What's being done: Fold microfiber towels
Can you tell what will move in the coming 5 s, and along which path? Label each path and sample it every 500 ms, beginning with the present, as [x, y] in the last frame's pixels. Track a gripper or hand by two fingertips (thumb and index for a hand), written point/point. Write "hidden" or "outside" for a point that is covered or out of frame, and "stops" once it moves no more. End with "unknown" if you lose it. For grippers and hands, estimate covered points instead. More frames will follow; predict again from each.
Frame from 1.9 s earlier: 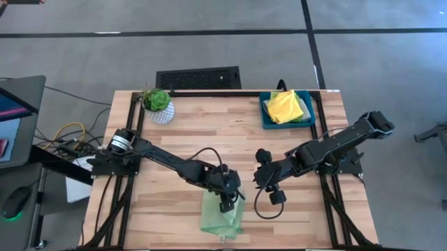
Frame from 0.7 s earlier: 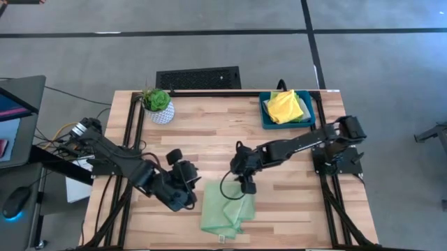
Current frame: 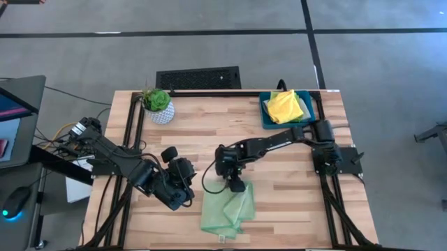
green microfiber towel: [227, 208] [227, 208] [227, 207] [232, 202] [244, 187] [257, 166] [268, 148] [275, 134] [282, 120] [286, 111] [286, 108]
robot's left gripper: [193, 166]/[196, 173] [193, 166]/[196, 173] [193, 166]/[196, 173] [193, 167]/[196, 173] [193, 166]/[195, 172] [192, 165]/[195, 172] [192, 165]/[195, 172] [194, 159]/[197, 165] [194, 152]/[198, 159] stops
robot's right gripper: [226, 187]/[224, 179] [228, 196]/[224, 188] [225, 190]/[224, 189] [232, 183]/[232, 182] [244, 168]/[244, 168] [257, 152]/[257, 151] [272, 129]/[272, 129] [286, 105]/[286, 104] [286, 91]/[287, 91] [284, 97]/[285, 91] [283, 99]/[286, 89]

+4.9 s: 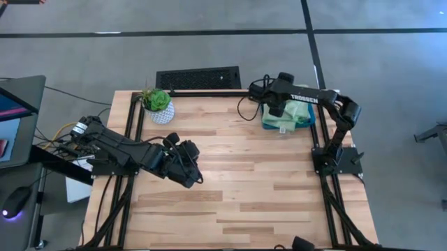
human hand: outside outside outside outside outside outside outside outside outside [23, 212]/[1, 213] [24, 207]/[9, 196]
robot's left gripper: [194, 150]/[197, 156] [180, 139]/[180, 139] [179, 139]/[179, 139] [176, 138]/[176, 138] [164, 133]/[164, 133] [165, 135]/[165, 135] [173, 145]/[173, 145] [174, 152]/[174, 152] stops
robot's right gripper: [284, 97]/[287, 87] [275, 106]/[275, 105] [262, 134]/[262, 133] [258, 154]/[258, 153] [266, 148]/[266, 148] [267, 143]/[267, 142] [269, 142]/[269, 142] [266, 148]/[267, 147] stops

